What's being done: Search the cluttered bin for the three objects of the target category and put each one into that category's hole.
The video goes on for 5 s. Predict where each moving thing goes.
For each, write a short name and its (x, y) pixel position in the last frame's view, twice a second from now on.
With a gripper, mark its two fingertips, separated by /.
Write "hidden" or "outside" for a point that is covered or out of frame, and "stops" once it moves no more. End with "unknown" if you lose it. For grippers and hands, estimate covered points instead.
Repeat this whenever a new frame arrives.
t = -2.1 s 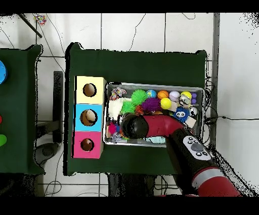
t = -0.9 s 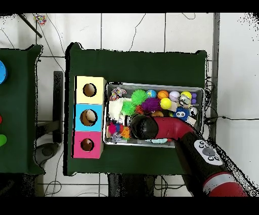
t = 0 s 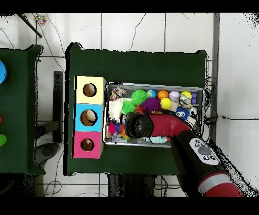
gripper: (126, 117)/(133, 117) (123, 116)/(131, 116) (122, 111)/(129, 111) (123, 106)/(130, 106) (128, 104)/(136, 105) (133, 104)/(140, 105) (130, 105)/(138, 105) (122, 106)/(129, 105) (128, 109)/(135, 109) (129, 114)/(136, 114) (128, 115)/(135, 114)

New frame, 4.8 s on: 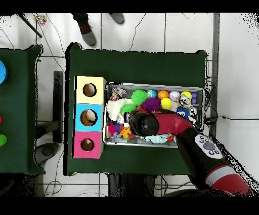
gripper: (128, 115)/(135, 114) (127, 114)/(134, 114) (125, 115)/(132, 115) (126, 112)/(133, 112) (123, 104)/(130, 104) (123, 95)/(131, 95) (127, 93)/(135, 93) (132, 92)/(139, 93) (131, 90)/(139, 90) (132, 93)/(139, 93) (129, 98)/(136, 98)

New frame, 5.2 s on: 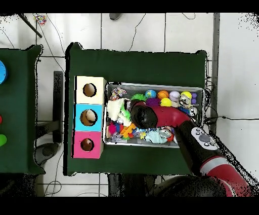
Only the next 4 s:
gripper: (128, 102)/(135, 101) (128, 109)/(135, 109) (134, 111)/(141, 111) (135, 113)/(142, 113) (137, 112)/(144, 112) (141, 111)/(148, 111) (149, 105)/(156, 106) (147, 102)/(154, 103) (139, 105)/(146, 106)

